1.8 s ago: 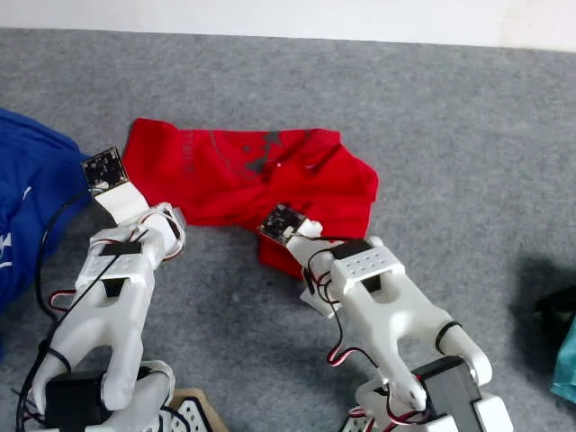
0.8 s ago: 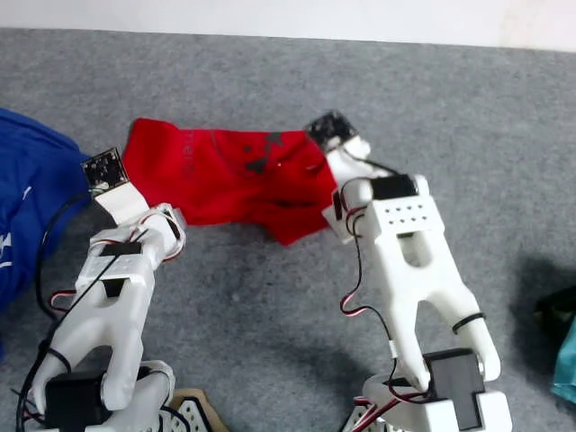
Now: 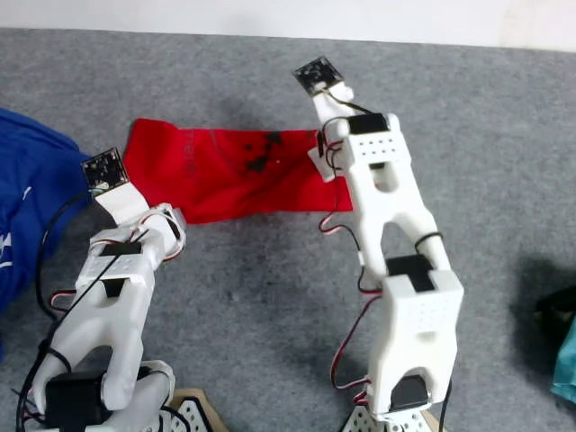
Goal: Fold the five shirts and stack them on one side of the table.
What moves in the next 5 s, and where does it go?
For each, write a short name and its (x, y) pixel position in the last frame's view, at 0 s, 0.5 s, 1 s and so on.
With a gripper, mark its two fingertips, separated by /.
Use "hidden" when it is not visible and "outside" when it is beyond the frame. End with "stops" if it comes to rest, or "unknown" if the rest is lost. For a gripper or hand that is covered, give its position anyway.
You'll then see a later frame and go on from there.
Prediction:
left gripper: (171, 225)/(179, 219) (171, 225)/(179, 219) (171, 225)/(179, 219) (171, 225)/(179, 219) (171, 225)/(179, 219) (171, 225)/(179, 219) (161, 219)/(169, 212) (138, 205)/(147, 197) (121, 198)/(141, 188) (118, 195)/(146, 181) (122, 193)/(133, 187)
right gripper: (327, 153)/(333, 149) (324, 144)/(341, 136) (331, 154)/(355, 143) (313, 205)/(333, 196) (289, 209)/(310, 198) (294, 179)/(305, 173) (294, 188)/(308, 181) (303, 240)/(325, 231) (307, 247)/(329, 239) stops

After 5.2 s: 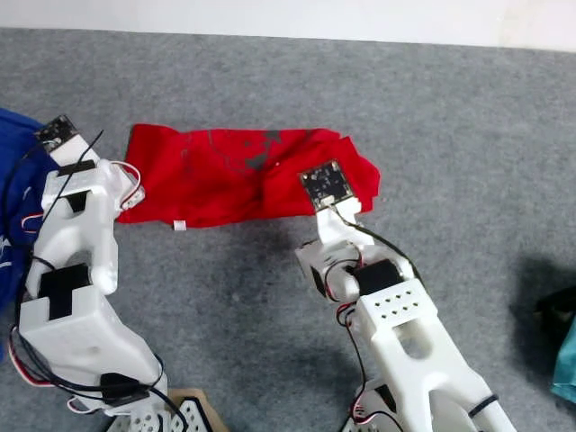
red shirt: (248, 175) (253, 174) (286, 170) (307, 167) (310, 166) (310, 167) (310, 167) (311, 172) stops
left gripper: (124, 193)/(130, 188) (149, 167)/(156, 164) (264, 166)/(271, 164) (341, 169)/(348, 169) (341, 162)/(372, 158) (265, 128)/(323, 111) (277, 171)/(286, 170) (303, 193)/(311, 193) (311, 200)/(319, 200) (308, 191)/(316, 191) (294, 184)/(302, 184)
right gripper: (307, 247)/(329, 239) (310, 253)/(332, 245) (353, 241)/(377, 243) (379, 234)/(404, 241) (376, 233)/(404, 241) (377, 229)/(404, 236) (367, 193)/(396, 198) (358, 173)/(385, 180) (347, 172)/(375, 176) (349, 158)/(375, 163) (351, 172)/(369, 174)

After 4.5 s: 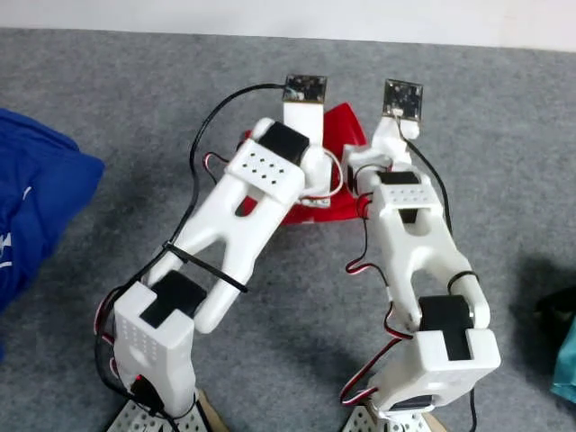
red shirt: (310, 172) (311, 174) (312, 176) (332, 172) (429, 167) (500, 165) hidden hidden hidden hidden hidden
left gripper: (308, 191)/(316, 191) (294, 184)/(302, 184) (280, 177)/(288, 176) (223, 150)/(231, 146) (217, 146)/(225, 141) (223, 147)/(231, 142) (227, 149)/(235, 144) (231, 151)/(239, 146) (233, 153)/(241, 148) (234, 155)/(242, 150) (240, 157)/(248, 151)
right gripper: (349, 158)/(375, 163) (351, 172)/(369, 174) (354, 185)/(362, 185) (380, 176)/(387, 176) (454, 174)/(461, 176) (506, 173)/(512, 176) outside outside outside outside outside

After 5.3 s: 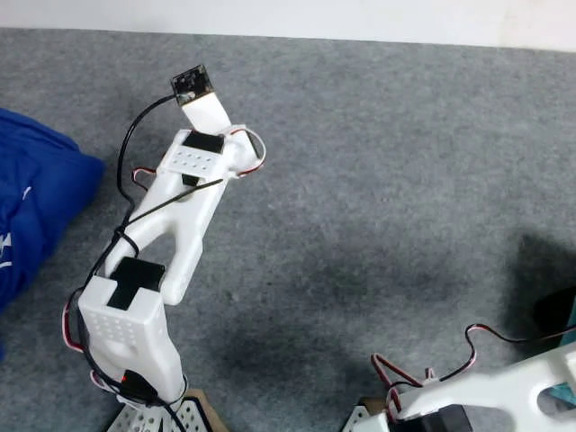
blue shirt with white print: (29, 193) (29, 193) (29, 193) (29, 193) (29, 193) (29, 193) (29, 193) (29, 193) (52, 182) (80, 167) (113, 161)
left gripper: (245, 158)/(253, 152) (245, 158)/(253, 152) (219, 152)/(227, 146) (115, 129)/(123, 121) outside outside outside outside outside outside (200, 110)/(208, 106)

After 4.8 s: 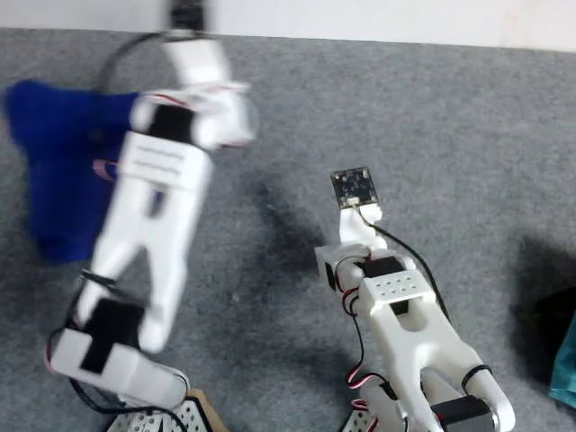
blue shirt with white print: (97, 158) (136, 165) (175, 172) (183, 182) (180, 187) (180, 187) (180, 187) (182, 187) (183, 187) (185, 188) (188, 189)
left gripper: (225, 121)/(233, 119) (162, 92)/(170, 88) (99, 62)/(106, 57) (74, 95)/(81, 89) (11, 131)/(37, 94) (38, 164)/(77, 144) (49, 175)/(83, 169) (58, 177)/(86, 172) (68, 171)/(76, 166) (77, 162)/(84, 156) (86, 152)/(93, 147)
right gripper: (323, 251)/(354, 245) (323, 251)/(354, 244) (323, 250)/(354, 244) (323, 250)/(354, 244) (323, 250)/(354, 244) (323, 250)/(354, 244) (323, 250)/(354, 244) (323, 250)/(354, 244) (324, 249)/(354, 243) (327, 244)/(357, 240) (329, 239)/(360, 236)

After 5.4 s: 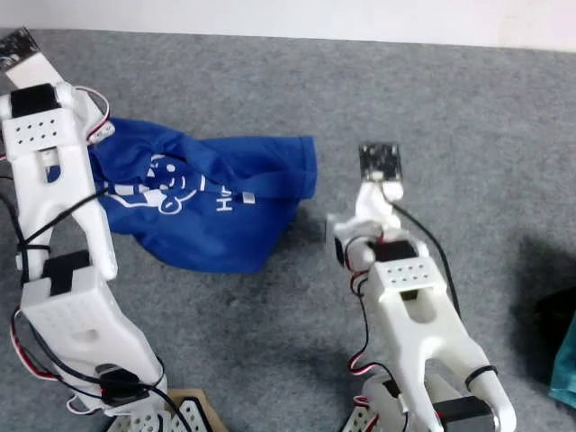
blue shirt with white print: (189, 189) (178, 189) (176, 190) (176, 191) (177, 192) (178, 193) (179, 192) stops
left gripper: (95, 139)/(101, 134) (51, 125)/(58, 119) (45, 130)/(51, 123) (46, 133)/(52, 127) (50, 135)/(57, 129) (53, 136)/(60, 130) (59, 137)/(65, 130) stops
right gripper: (329, 221)/(360, 221) (313, 189)/(343, 185) (288, 197)/(316, 188) (275, 199)/(299, 189) (259, 202)/(282, 192) (243, 213)/(269, 200) (233, 227)/(260, 212) (248, 219)/(273, 203) (261, 214)/(284, 197) (268, 212)/(284, 200) (280, 201)/(287, 195)

